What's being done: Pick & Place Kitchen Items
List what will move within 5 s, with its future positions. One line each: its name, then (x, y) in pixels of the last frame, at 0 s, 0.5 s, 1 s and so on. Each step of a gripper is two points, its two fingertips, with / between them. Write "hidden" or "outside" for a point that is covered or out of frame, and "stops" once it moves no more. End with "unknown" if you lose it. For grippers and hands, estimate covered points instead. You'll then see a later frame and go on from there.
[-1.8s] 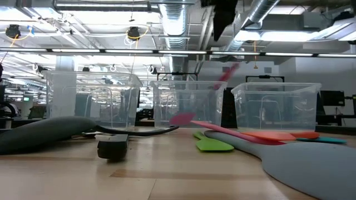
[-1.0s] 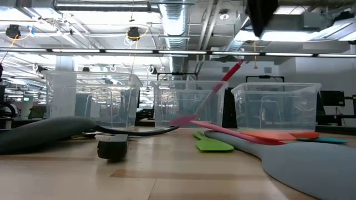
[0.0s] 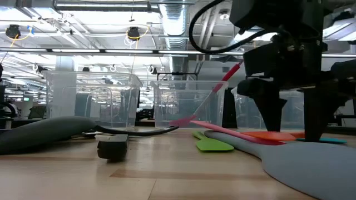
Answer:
orange spatula: (280, 135) (288, 135) (251, 78) (239, 32) (241, 46) (260, 68) (269, 84) (271, 89) (273, 106) (274, 127) (275, 128)
robot's left gripper: outside outside outside outside (103, 0)/(103, 0) (102, 12)/(102, 12) (102, 16)/(102, 16) stops
robot's right gripper: (312, 149)/(278, 143) (297, 150)/(294, 150) (253, 92)/(252, 92) (234, 32)/(234, 32) (239, 50)/(240, 50) (260, 73)/(260, 72) (270, 88)/(270, 87) (272, 95)/(272, 95) (273, 96)/(273, 94) (257, 69)/(259, 67) (257, 51)/(259, 53)

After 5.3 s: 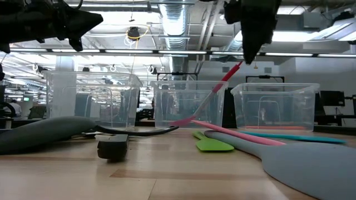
teal spatula: (293, 137) (293, 137) (293, 137) (293, 137) (291, 137) (288, 134) (275, 115) (246, 71) (249, 36) (267, 67) (276, 85)
robot's right gripper: (245, 59)/(247, 63) (288, 109)/(286, 111) (308, 128)/(303, 130) (316, 142)/(309, 141) (319, 147)/(313, 145) (317, 146)/(315, 146) (307, 134)/(305, 134) (269, 80)/(269, 81) (260, 46)/(262, 46) (281, 72)/(282, 71) (292, 85)/(291, 84)

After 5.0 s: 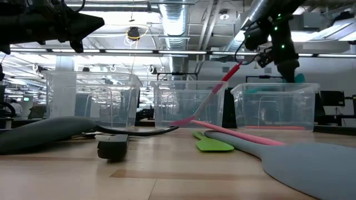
teal spatula: (276, 85) (280, 97) (283, 108) (286, 120) (286, 121) stops
pink spatula: (238, 134) (238, 134) (238, 134) (238, 134) (238, 134) (238, 134) (238, 134) (238, 134) (238, 134) (242, 134) (252, 134)
robot's left gripper: (104, 21)/(104, 21) (106, 27)/(106, 27) (106, 26)/(106, 26) (100, 20)/(100, 20) (87, 18)/(86, 17) (88, 35)/(88, 35) (92, 38)/(92, 38) (92, 39)/(92, 39) (93, 38)/(93, 38) (95, 44)/(95, 44) (95, 48)/(95, 48)
robot's right gripper: (292, 85)/(291, 84) (296, 90)/(296, 88) (293, 92)/(292, 89) (280, 78)/(281, 75) (245, 43)/(249, 48) (224, 44)/(230, 52) (212, 92)/(224, 96) (199, 92)/(214, 101) (193, 126)/(214, 130) (201, 131)/(217, 134) (205, 132)/(213, 133)

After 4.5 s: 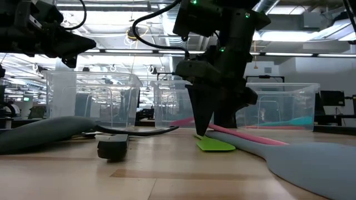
pink spatula: (242, 134) (252, 134) (262, 133) (264, 133) (264, 132) (246, 96) (235, 63) (228, 31) (231, 31) (241, 51) (254, 67)
large light grey spoon: (298, 159) (299, 155) (300, 150) (298, 147) (295, 144) stops
robot's left gripper: (95, 44)/(95, 44) (95, 48)/(95, 48) (96, 47)/(95, 47) (96, 47)/(95, 47) (96, 45)/(96, 45) (96, 45)/(96, 45) (96, 45)/(96, 45) (97, 47)/(97, 47) (97, 47)/(97, 47) (95, 38)/(95, 38) (86, 1)/(86, 1)
robot's right gripper: (201, 131)/(217, 134) (205, 132)/(213, 133) (207, 124)/(214, 126) (211, 122)/(211, 122) (212, 122)/(212, 122) (203, 88)/(203, 88) (193, 21)/(193, 21) (208, 1)/(208, 1) (219, 17)/(219, 17) (226, 41)/(226, 41) (238, 59)/(238, 59)

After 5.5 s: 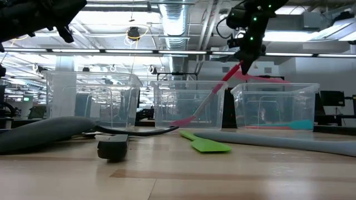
pink spatula: (261, 79) (269, 87) (271, 90) (269, 91) (267, 91) (265, 91) (264, 92) (263, 92) (263, 93) (262, 93) (259, 113)
robot's left gripper: (86, 0)/outside outside (92, 8)/(92, 8) (94, 10)/(94, 10) (93, 7)/(93, 7) (94, 23)/(94, 23) (93, 18)/(93, 18) (82, 2)/(82, 2) (83, 31)/(83, 31) (84, 38)/(84, 38) (84, 36)/(84, 36)
robot's right gripper: (244, 74)/(244, 74) (249, 87)/(249, 87) (249, 89)/(249, 89) (244, 88)/(244, 88) (244, 89)/(244, 89) (243, 88)/(243, 88) (242, 88)/(242, 88) stops

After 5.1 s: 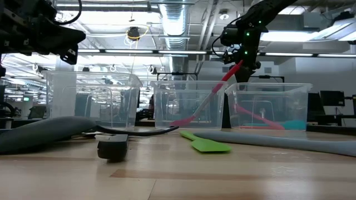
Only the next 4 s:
pink spatula: (259, 118) (259, 119) (260, 122) (260, 122) (260, 123) (261, 123) (261, 124) stops
large light grey spoon: (295, 144) (295, 144) (295, 144) (295, 144) (295, 144) (295, 144) (296, 144) (297, 140) (295, 135)
robot's right gripper: (240, 90)/(241, 89) (235, 73)/(239, 72) (235, 48)/(240, 50) (252, 65)/(257, 70) (254, 96)/(255, 104) (213, 126)/(217, 131) (206, 140)/(211, 142) (213, 146)/(216, 146) (208, 138)/(209, 138)

